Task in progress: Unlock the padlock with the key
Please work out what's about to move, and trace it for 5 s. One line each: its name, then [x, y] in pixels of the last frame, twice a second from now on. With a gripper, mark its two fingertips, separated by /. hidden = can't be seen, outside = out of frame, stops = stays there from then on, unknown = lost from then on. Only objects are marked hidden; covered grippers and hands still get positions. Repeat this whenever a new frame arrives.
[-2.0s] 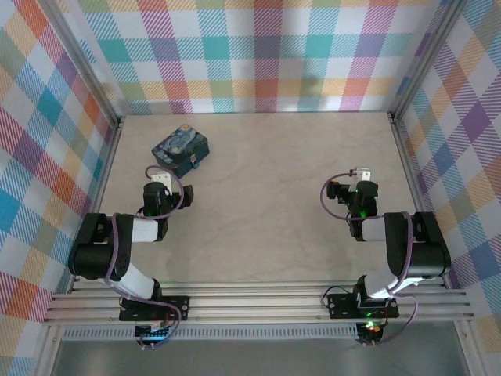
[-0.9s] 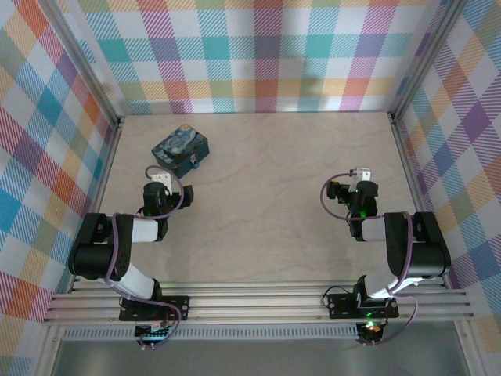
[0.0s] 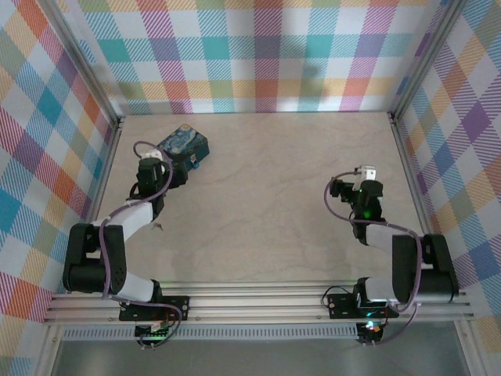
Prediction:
blue painted tin box: [181, 151] [181, 151] [182, 151] [178, 170] [176, 177] [176, 177] [184, 172] [235, 184] [251, 192] [253, 191] [261, 181]
small blue padlock: [196, 164] [196, 164] [196, 164] [199, 174] [197, 179] [197, 179] [205, 177] [250, 199] [259, 211] [260, 210] [263, 201]
robot's left gripper: [153, 173]/[179, 167] [148, 168]/[164, 152] [168, 167]/[174, 157] [182, 191]/[189, 183] [171, 216]/[181, 205] [150, 187]/[160, 173] [167, 163]/[176, 150] [237, 164]/[249, 156] [230, 169]/[243, 161] [221, 200]/[230, 192] [237, 185]/[244, 179]
robot's right gripper: [338, 177]/[365, 180] [332, 161]/[357, 166] [318, 155]/[337, 159] [282, 154]/[300, 154] [246, 169]/[264, 166] [237, 176]/[256, 172] [248, 186]/[268, 180] [259, 188]/[280, 185] [268, 186]/[288, 187] [268, 186]/[284, 190] [273, 181]/[285, 184]

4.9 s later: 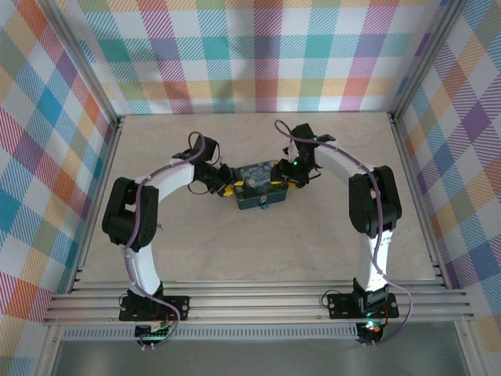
blue painted tin box: [260, 185] [265, 166] [266, 160] stops
small blue padlock: [264, 205] [262, 185] [261, 179] [261, 179] hidden hidden hidden hidden hidden hidden hidden
small metal keys: [158, 226] hidden hidden [158, 226] [158, 226] [158, 226] [160, 226] [167, 224] [179, 200] [208, 191] [221, 184]
robot's left gripper: [236, 190]/[243, 184] [242, 161]/[249, 155] [239, 155]/[250, 146] [192, 162]/[205, 152] [153, 224]/[162, 215] [154, 226]/[160, 219] [156, 228]/[161, 223] [165, 223]/[165, 223] [178, 200]/[178, 199] [207, 191]/[207, 191] [220, 184]/[220, 184]
robot's right gripper: [272, 183]/[284, 186] [275, 166]/[287, 170] [274, 162]/[290, 168] [282, 163]/[299, 169] [259, 192]/[277, 195] [255, 194]/[273, 197] [256, 196]/[274, 199] [253, 193]/[269, 196] [241, 184]/[252, 189] [227, 178]/[236, 184] [223, 176]/[232, 181]

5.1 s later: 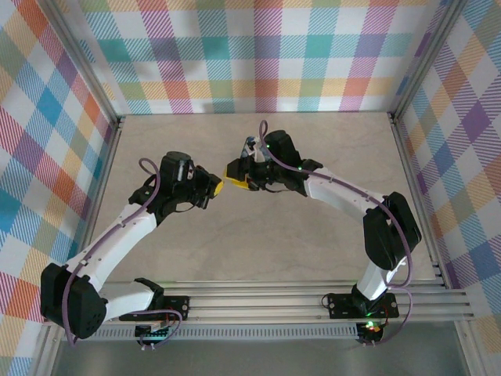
small metal keys: [223, 183] [225, 182] [225, 182] [237, 178] [242, 180] [242, 180] [241, 177] [241, 172] stops
robot's left gripper: [222, 184]/[222, 183] [223, 182]/[223, 182] [221, 183]/[222, 182] [210, 176]/[216, 169] [225, 164]/[231, 168] [239, 176]/[241, 179] [240, 176]/[240, 176] [236, 169]/[236, 169] [239, 168]/[239, 168] stops
robot's right gripper: [223, 176]/[231, 181] [224, 178]/[227, 181] [227, 181]/[227, 181] [246, 169]/[246, 169] [247, 176]/[247, 176] [244, 176]/[244, 176] [241, 173]/[244, 172] [246, 161]/[250, 162] [241, 160]/[243, 160] stops

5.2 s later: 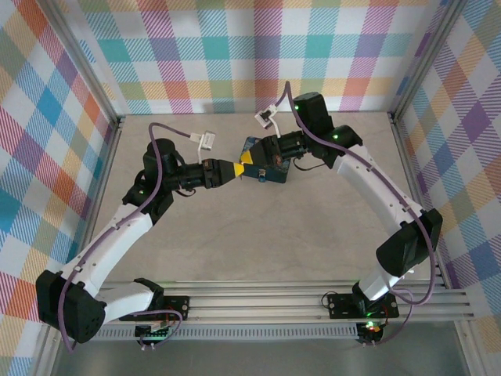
blue painted tin box: [266, 160] [266, 160] [266, 160] [266, 160] [266, 160] [267, 161] [269, 165] [271, 169] [276, 177] [281, 186] [281, 186]
small blue padlock: [261, 179] [261, 179] [261, 179] [261, 179] [261, 179] [263, 180] [265, 184] [268, 188] [271, 196] [275, 205] [276, 206]
small metal keys: [242, 169] [242, 169] [242, 169] [241, 169] [238, 173] [233, 181] [230, 185] [228, 189] [226, 194] [225, 199] [224, 201]
robot's left gripper: [242, 168]/[243, 168] [236, 164]/[238, 163] [239, 165]/[240, 165] [241, 166]/[241, 166] [235, 172]/[235, 172] [231, 182]/[231, 182] [232, 187]/[232, 187] [229, 188]/[229, 188] [222, 196]/[222, 196] [223, 200]/[223, 200] [222, 201]/[223, 201]
robot's right gripper: [242, 160]/[243, 160] [244, 159]/[244, 159] [244, 158]/[244, 158] [243, 158]/[243, 158] [243, 156]/[247, 156] [255, 144]/[264, 144] [257, 153]/[265, 151] [262, 165]/[270, 162] [273, 183]/[280, 180] [277, 195]/[288, 189] [267, 198]/[281, 198]

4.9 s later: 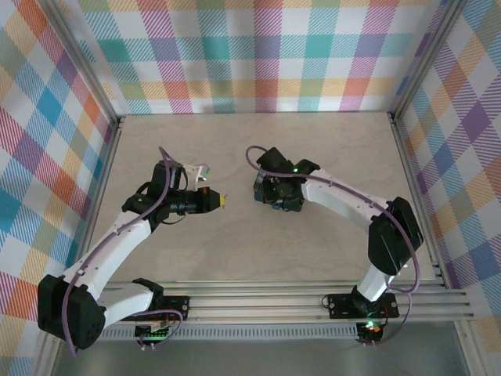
blue painted tin box: [281, 186] [281, 185] [282, 183] [282, 182] [281, 183] [279, 186] [276, 185] [272, 183] [272, 183] [272, 181] [271, 175]
small metal keys: [225, 201] [224, 205] [224, 209] [223, 213] [222, 218] [223, 222] [228, 220] [234, 215] [229, 215] [225, 215] [218, 219]
robot's left gripper: [223, 200]/[223, 200] [222, 205]/[222, 205] [222, 209]/[222, 209] [222, 213]/[222, 213] [221, 218]/[221, 218] [220, 223]/[220, 223] [225, 214]/[226, 214] [233, 214]/[233, 214] [227, 215]/[227, 215] [224, 214]/[224, 214] [218, 220]/[218, 220]
robot's right gripper: [268, 195]/[282, 193] [268, 198]/[281, 200] [270, 200]/[281, 201] [274, 199]/[285, 201] [277, 198]/[282, 198] [280, 204]/[284, 203] [278, 210]/[281, 210] [276, 203]/[280, 204] [261, 203]/[277, 204] [262, 202]/[277, 203] [267, 197]/[269, 197]

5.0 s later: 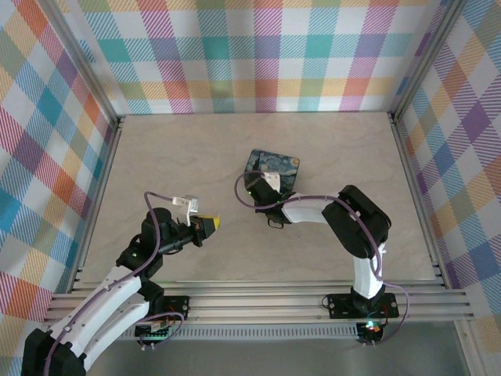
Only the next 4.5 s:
blue painted tin box: [271, 175] [271, 162] [271, 162] [271, 172] [279, 187] [285, 192] [285, 192] [284, 190] [282, 186] [281, 182]
small blue padlock: hidden [257, 175] [257, 175] [261, 188] [274, 206] hidden hidden hidden hidden hidden
small metal keys: [218, 219] [216, 221] [225, 209] [232, 206] [238, 205] [236, 208] [227, 214] [220, 219] [215, 222] [210, 225]
robot's left gripper: [217, 220]/[217, 220] [215, 222]/[215, 222] [223, 210]/[223, 210] [231, 208]/[231, 208] [235, 206]/[236, 206] [235, 207]/[235, 207] [226, 216]/[226, 216] [215, 220]/[215, 220] [213, 224]/[213, 224] [208, 228]/[208, 228]
robot's right gripper: [267, 197]/[269, 197] [272, 193]/[273, 193] [246, 152]/[258, 150] [255, 173]/[263, 170] [273, 199]/[280, 195] [282, 206]/[296, 202] [276, 217]/[292, 216] [274, 207]/[287, 206] [273, 204]/[281, 204] [274, 200]/[279, 200]

